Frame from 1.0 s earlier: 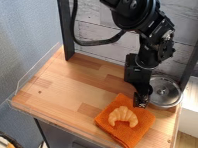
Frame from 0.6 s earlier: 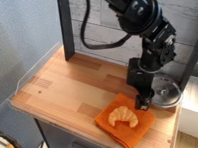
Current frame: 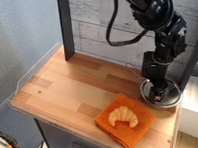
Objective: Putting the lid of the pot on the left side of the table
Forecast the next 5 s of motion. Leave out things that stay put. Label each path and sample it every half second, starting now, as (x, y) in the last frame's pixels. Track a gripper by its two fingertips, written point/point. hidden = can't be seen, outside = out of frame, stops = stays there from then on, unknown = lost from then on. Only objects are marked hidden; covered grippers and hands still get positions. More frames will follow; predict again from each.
round steel pot lid: (161, 92) (161, 91) (161, 91) (160, 91) (142, 86) (110, 78) (95, 75) (84, 72) (79, 73) (78, 75) (79, 78)
black robot gripper: (156, 102)/(158, 92) (162, 99)/(164, 90) (163, 98)/(164, 91) (161, 97)/(162, 92) (143, 92)/(145, 87) (111, 84)/(112, 79) (96, 79)/(97, 75) (85, 75)/(86, 71) (80, 75)/(81, 71) (79, 77)/(79, 73) (79, 80)/(80, 74)

